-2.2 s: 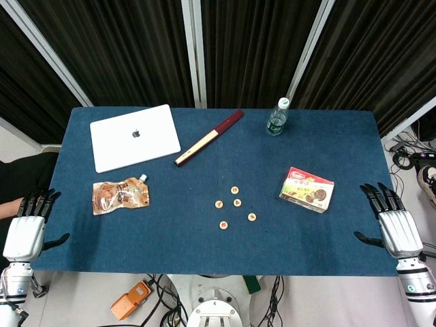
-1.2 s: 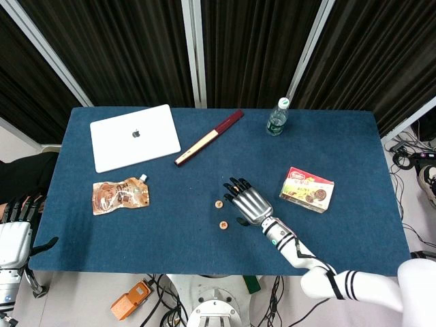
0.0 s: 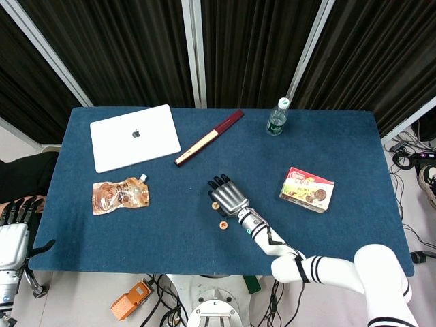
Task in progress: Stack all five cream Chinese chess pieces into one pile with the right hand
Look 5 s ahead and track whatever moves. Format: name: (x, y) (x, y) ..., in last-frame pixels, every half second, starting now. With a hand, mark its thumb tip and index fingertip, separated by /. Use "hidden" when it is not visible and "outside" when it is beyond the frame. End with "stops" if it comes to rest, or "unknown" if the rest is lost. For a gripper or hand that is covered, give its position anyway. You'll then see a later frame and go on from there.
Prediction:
cream Chinese chess piece: (216, 206) (228, 221) (223, 224) stops
cream Chinese chess piece: hidden hidden hidden hidden hidden (252, 217) (251, 217) (240, 220) (228, 222) (222, 223) (223, 222)
right robot hand: (218, 210)/(211, 196) (230, 225)/(220, 211) (225, 228)/(215, 215) (226, 228)/(215, 216) (238, 225)/(226, 210) (254, 222)/(243, 205) (253, 222)/(244, 207) (243, 224)/(234, 210) (232, 227)/(222, 214) (226, 228)/(215, 215) (229, 225)/(217, 210)

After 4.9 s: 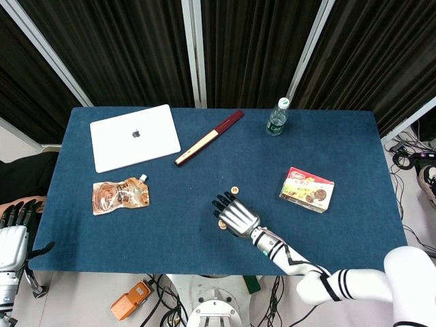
cream Chinese chess piece: hidden hidden (237, 202) (235, 205) (225, 217) (223, 221) stops
right robot hand: (226, 228)/(215, 214) (237, 214)/(224, 197) (239, 208)/(228, 193) (238, 210)/(228, 195) (229, 221)/(218, 208) (228, 225)/(217, 212) (227, 226)/(216, 213) (233, 216)/(220, 199) (237, 202)/(225, 184) (236, 196)/(226, 179) (233, 203)/(223, 188)

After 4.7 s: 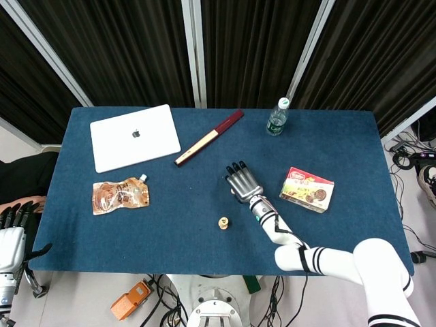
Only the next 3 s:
cream Chinese chess piece: (235, 191) (231, 203) (227, 215) (223, 221) hidden hidden (223, 220)
right robot hand: (235, 196)/(226, 179) (232, 208)/(222, 193) (229, 219)/(218, 205) (227, 225)/(215, 212) (226, 225)/(213, 213) (233, 224)/(217, 207) (254, 211)/(238, 187)

